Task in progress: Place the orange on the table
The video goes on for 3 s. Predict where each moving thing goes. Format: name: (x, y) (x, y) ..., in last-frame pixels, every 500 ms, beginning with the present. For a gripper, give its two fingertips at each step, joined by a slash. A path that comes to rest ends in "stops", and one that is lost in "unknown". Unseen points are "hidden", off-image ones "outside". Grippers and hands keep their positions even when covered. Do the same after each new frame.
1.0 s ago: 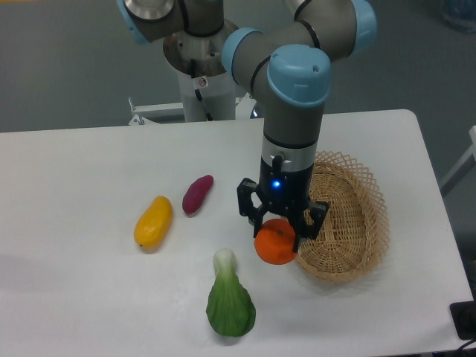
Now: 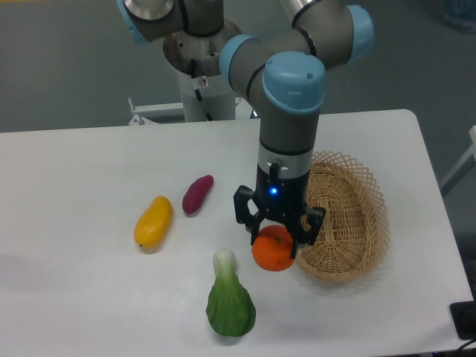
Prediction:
orange: (274, 248) (239, 274) (184, 289) (153, 290) (150, 293) stops
black two-finger gripper: (254, 242)/(294, 254) (220, 269)/(258, 280) (167, 284)/(200, 294) (137, 285)/(168, 295) (131, 287)/(169, 300) (128, 289)/(171, 303) (150, 280)/(193, 297)

